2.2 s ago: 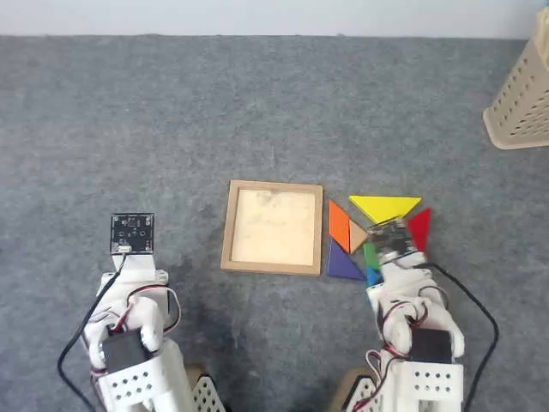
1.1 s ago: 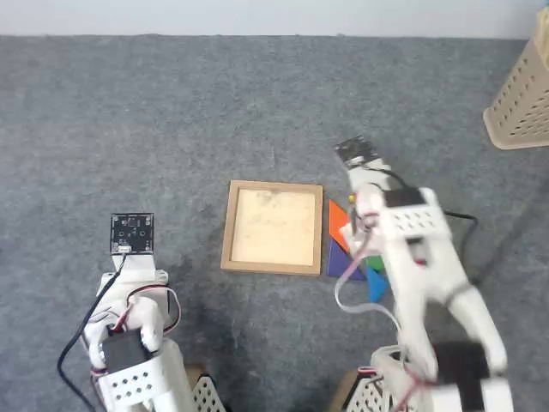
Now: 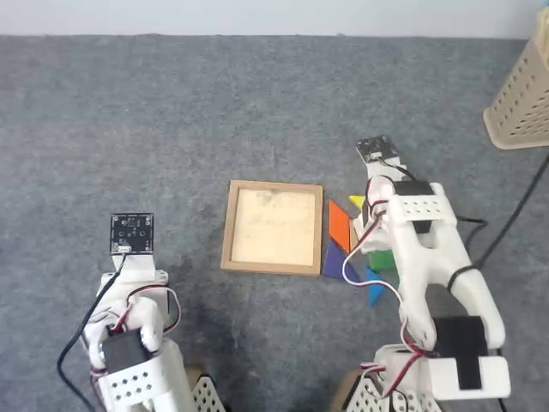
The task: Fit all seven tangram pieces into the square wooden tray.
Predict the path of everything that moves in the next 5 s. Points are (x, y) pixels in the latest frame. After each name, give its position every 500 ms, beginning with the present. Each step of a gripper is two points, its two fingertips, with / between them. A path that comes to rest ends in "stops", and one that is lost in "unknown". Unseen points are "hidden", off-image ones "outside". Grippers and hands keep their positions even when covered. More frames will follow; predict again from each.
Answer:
large red triangle: (417, 239) (418, 238) (422, 237) (425, 236) (425, 236) (425, 236) (425, 236) (425, 235) (426, 232) (427, 228) (428, 224)
right gripper: (383, 233)/(391, 229) (384, 233)/(392, 230) (385, 235)/(394, 232) (391, 231)/(400, 229) (400, 215)/(408, 212) (403, 209)/(413, 206) (405, 229)/(418, 226) (406, 236)/(426, 229) (407, 234)/(435, 223) (407, 223)/(433, 215) (407, 213)/(430, 207)

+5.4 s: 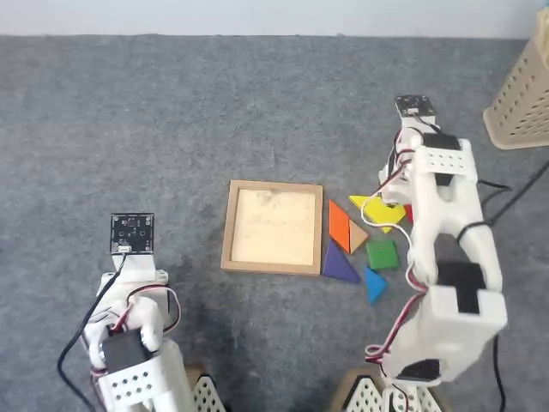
large red triangle: (428, 221) (427, 222) (426, 222) (425, 222) (426, 222) (422, 216) (416, 206) (414, 200) stops
large yellow triangle: (385, 209) (383, 210) (381, 211) (379, 211) (379, 207) (375, 205) (369, 202) stops
right gripper: (407, 204)/(429, 200) (411, 205)/(432, 201) (415, 205)/(435, 203) (419, 206)/(437, 204) (414, 213)/(436, 209) (410, 212)/(433, 208) (407, 207)/(427, 204) (389, 187)/(410, 183) (389, 188)/(414, 188) (395, 195)/(422, 197) (395, 200)/(420, 201)

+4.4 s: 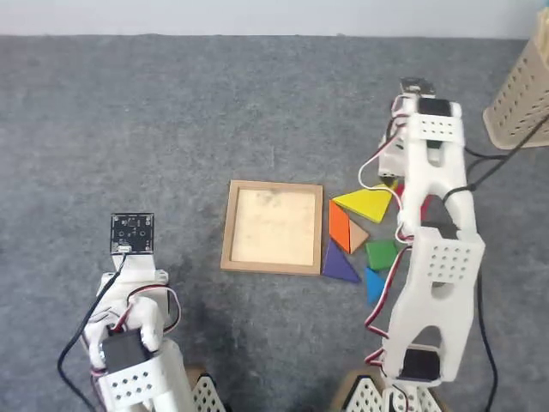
large red triangle: (418, 198) (417, 201) (417, 202) (419, 200) (423, 203) (430, 205) (388, 198) (305, 197) (276, 208) (268, 220) (266, 222)
right gripper: (395, 194)/(423, 197) (395, 199)/(420, 200) (396, 204)/(418, 203) (401, 200)/(422, 199) (413, 203)/(429, 204) (425, 206)/(436, 208) (383, 194)/(393, 194) (304, 200)/(310, 193) (280, 215)/(285, 206) (278, 221)/(285, 206) (277, 228)/(285, 215)

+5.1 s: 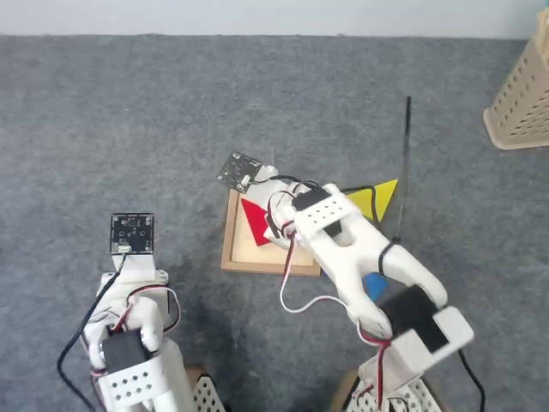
large red triangle: (266, 222) (272, 207) (280, 214) (285, 222) (284, 220) (282, 213) (280, 207) stops
right gripper: (276, 230)/(285, 217) (288, 207)/(296, 198) (302, 203)/(311, 196) (305, 209)/(313, 203) (295, 209)/(303, 203) (303, 194)/(313, 189) (311, 179)/(323, 174) (339, 190)/(361, 190) (358, 197)/(386, 203) (361, 200)/(389, 209) (361, 205)/(390, 214)

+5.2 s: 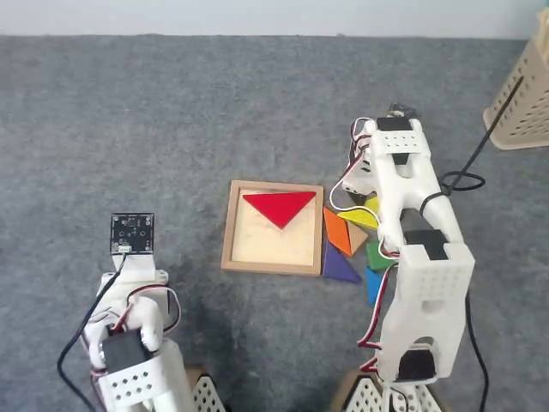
large yellow triangle: (372, 213) (391, 208) (391, 208) (391, 204) (389, 203) (389, 207) (389, 212) (389, 217) (387, 221) (367, 219) (335, 215)
small tan triangle: (356, 237) (356, 237) (356, 237) (356, 237) (356, 237) (355, 239) (355, 241) (354, 244) (351, 252) stops
green square: (382, 255) (382, 255) (382, 255) (382, 255) (382, 255) (382, 255) (382, 255) (383, 256) (391, 263) hidden hidden
right gripper: (361, 208)/(390, 216) (393, 198)/(415, 202) (386, 205)/(412, 212) (383, 200)/(412, 212) (379, 196)/(407, 211) (377, 201)/(404, 212) (376, 208)/(402, 213) (375, 215)/(400, 215) (380, 214)/(395, 215) (363, 210)/(374, 210) (331, 203)/(341, 202)

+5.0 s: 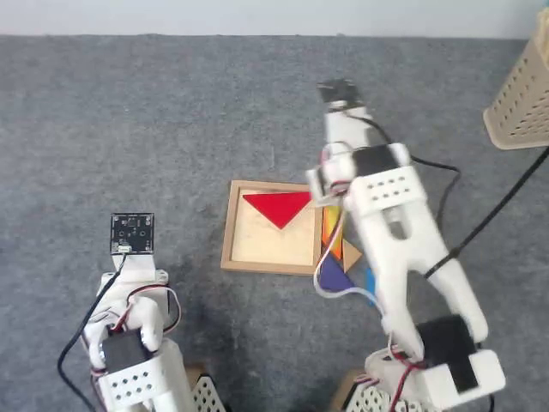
large yellow triangle: (335, 215) (251, 224) (248, 222) (252, 221) (252, 221) (252, 221) (251, 222) (249, 224) stops
right gripper: (331, 203)/(341, 202) (248, 214)/(258, 213) (243, 209)/(258, 207) (269, 182)/(287, 178) (277, 198)/(291, 195) (285, 215)/(296, 211) (288, 226)/(297, 222) (286, 228)/(295, 224) (286, 226)/(295, 222) (313, 212)/(321, 209) (331, 205)/(340, 202)

